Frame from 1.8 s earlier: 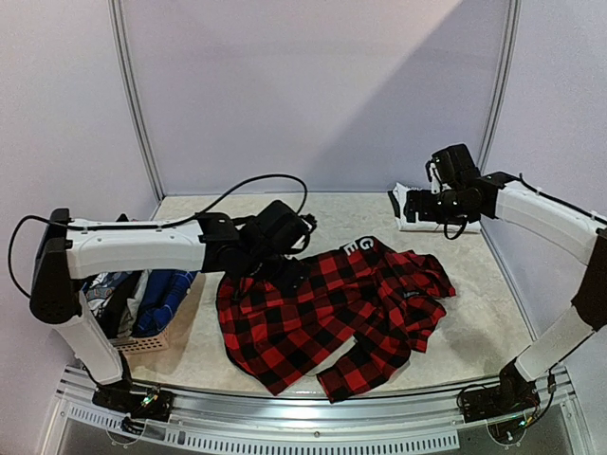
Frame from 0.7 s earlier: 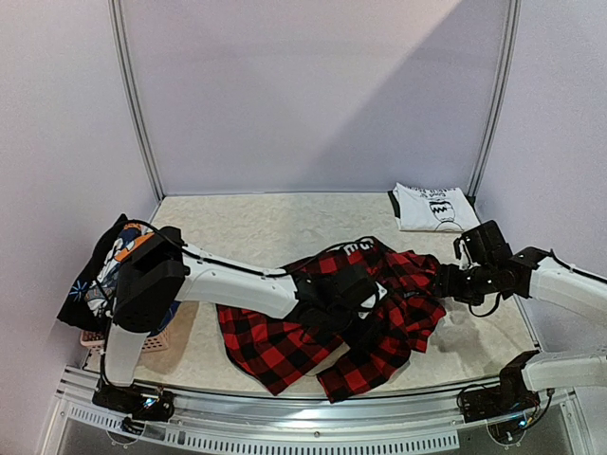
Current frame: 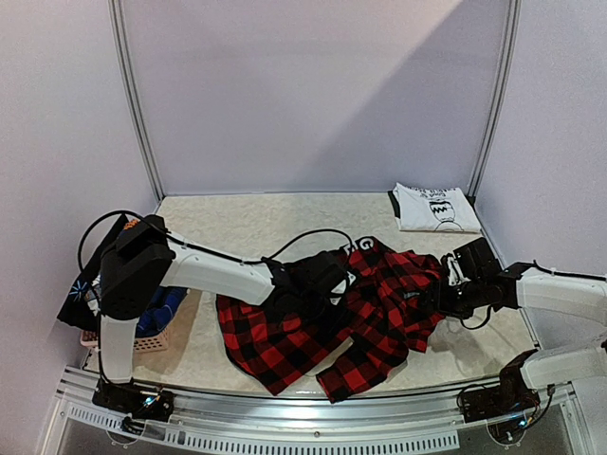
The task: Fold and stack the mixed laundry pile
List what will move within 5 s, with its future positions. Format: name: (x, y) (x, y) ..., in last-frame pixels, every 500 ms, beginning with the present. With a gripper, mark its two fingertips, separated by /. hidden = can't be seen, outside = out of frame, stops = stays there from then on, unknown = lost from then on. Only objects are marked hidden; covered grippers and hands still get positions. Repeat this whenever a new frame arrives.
red and black plaid shirt: (332, 312) (332, 312) (335, 309) (339, 304) (340, 301) (341, 300) (342, 298) (346, 291) (344, 267) (374, 221) (348, 262)
robot's left gripper: (335, 314)/(348, 324) (332, 316)/(343, 325) (284, 283)/(303, 295) (229, 301)/(248, 307) (240, 306)/(257, 310) (243, 308)/(254, 310) (250, 307)/(250, 307) (232, 273)/(232, 273) (207, 214)/(207, 214) (175, 122)/(175, 122) (220, 144)/(220, 144)
robot's right gripper: (418, 303)/(440, 308) (432, 305)/(433, 305) (428, 249)/(428, 249) (424, 210)/(424, 210) (422, 203)/(422, 203) (421, 197)/(421, 197) (424, 190)/(424, 190) (450, 166)/(450, 166) (497, 108)/(497, 108) (592, 10)/(592, 10) (469, 77)/(469, 77)

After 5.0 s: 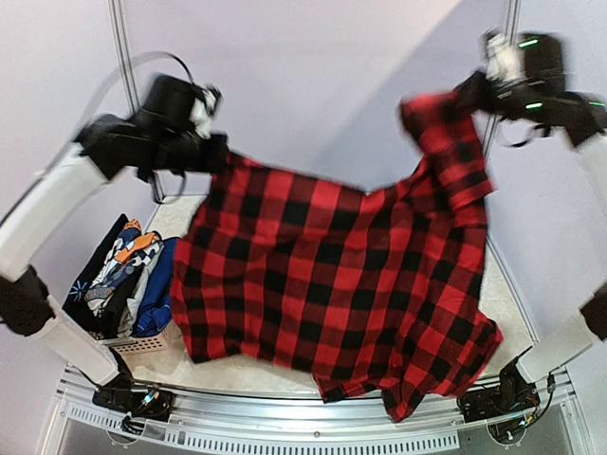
red and black plaid shirt: (345, 266) (336, 282) (333, 291) (333, 291) (333, 291) (333, 291) (333, 291) (332, 291) (328, 286) (322, 280) (322, 283)
robot's left gripper: (225, 156)/(225, 156) (236, 220)/(236, 220) (230, 211)/(249, 208) (234, 222)/(250, 221) (239, 234)/(251, 234) (237, 235)/(250, 234) (238, 232)/(250, 232) (245, 232)/(246, 232) (245, 209)/(245, 209) (235, 215)/(242, 214) (226, 219)/(246, 219)
robot's right gripper: (456, 91)/(456, 91) (410, 166)/(410, 166) (394, 158)/(394, 158) (392, 167)/(392, 167) (389, 169)/(389, 169) (387, 173)/(387, 173) (386, 173)/(386, 173) (385, 173)/(385, 173) (390, 172)/(390, 172) (387, 165)/(387, 165) (376, 170)/(379, 172)

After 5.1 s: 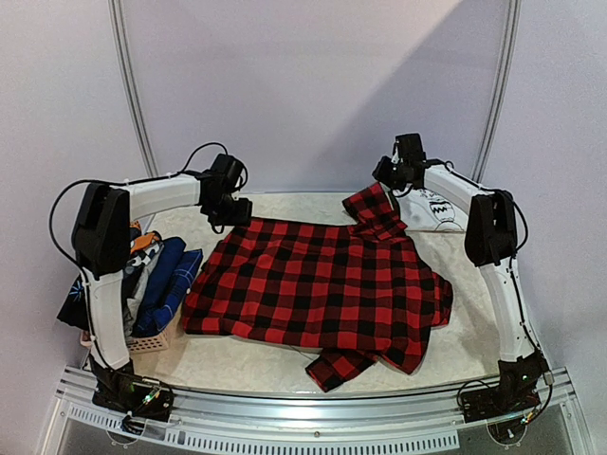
robot's left gripper: (229, 221)/(249, 221) (229, 241)/(251, 244) (230, 259)/(252, 263) (236, 265)/(257, 269) (243, 272)/(261, 276) (245, 277)/(262, 281) stops
robot's right gripper: (375, 173)/(382, 177) (380, 148)/(403, 165) (397, 168)/(425, 181) (398, 209)/(431, 217) (379, 233)/(410, 238) (378, 224)/(402, 232) (387, 220)/(406, 229) (389, 223)/(405, 230) (392, 222)/(396, 224) (392, 222)/(392, 222) (385, 209)/(386, 209)

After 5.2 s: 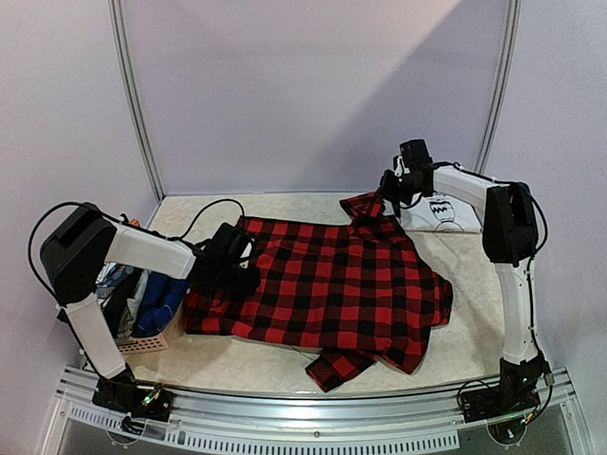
robot's left gripper: (246, 279)/(260, 283) (245, 279)/(259, 283) (245, 275)/(259, 279) (243, 280)/(257, 284) (251, 282)/(265, 286) (254, 290)/(268, 293) (257, 289)/(271, 292) (263, 290)/(277, 294) (292, 298)/(307, 312) (322, 345)/(327, 366) (332, 355)/(335, 376)
robot's right gripper: (378, 194)/(378, 194) (333, 155)/(341, 161) (338, 178)/(358, 189) (370, 205)/(396, 215) (384, 254)/(413, 261) (381, 280)/(407, 286) (382, 270)/(407, 277) (389, 260)/(413, 268) (392, 241)/(417, 248) (408, 247)/(434, 253) (413, 250)/(440, 257)

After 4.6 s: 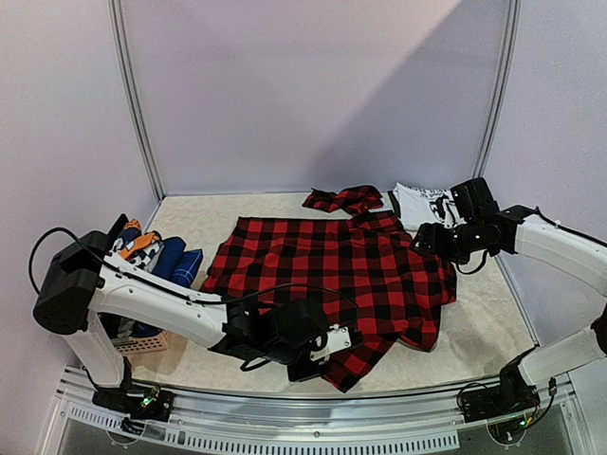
robot's left gripper: (327, 349)/(331, 371) (332, 358)/(335, 379) (331, 371)/(331, 377) (336, 359)/(336, 359) (337, 315)/(337, 315) (344, 296)/(344, 296) (336, 289)/(336, 289) (335, 290)/(336, 290) (279, 285)/(296, 295) (219, 296)/(244, 306) (196, 314)/(217, 319)
robot's right gripper: (410, 247)/(437, 254) (413, 251)/(440, 257) (413, 252)/(440, 258) (413, 244)/(439, 251) (401, 245)/(422, 246) (364, 288)/(379, 273) (352, 307)/(363, 290) (353, 292)/(354, 291) (356, 271)/(356, 271) (367, 242)/(367, 241) (414, 150)/(414, 149)

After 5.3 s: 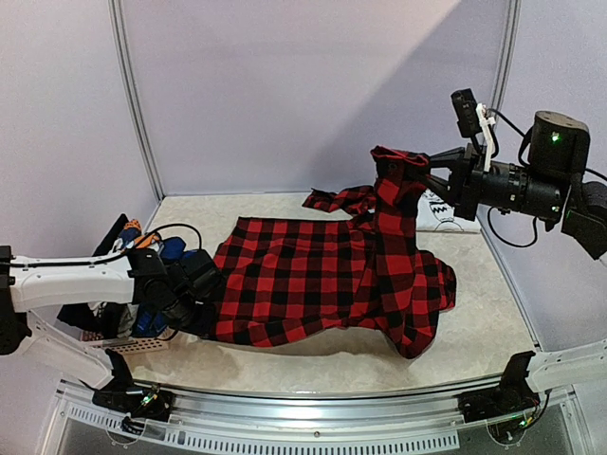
robot's left gripper: (195, 325)/(211, 329) (194, 347)/(209, 350) (214, 335)/(224, 336) (219, 308)/(219, 308) (228, 303)/(239, 307) (290, 316)/(300, 324) (290, 314)/(300, 321) (258, 300)/(269, 306) (238, 282)/(249, 287) (240, 269)/(251, 273) (240, 263)/(258, 269)
robot's right gripper: (406, 168)/(406, 168) (411, 171)/(411, 170) (417, 169)/(417, 169) (428, 163)/(428, 163) (412, 137)/(413, 136) (391, 152)/(391, 152) (391, 154)/(392, 154) (388, 155)/(389, 155) (387, 156)/(388, 156) (384, 155)/(384, 155) (341, 171)/(341, 171)

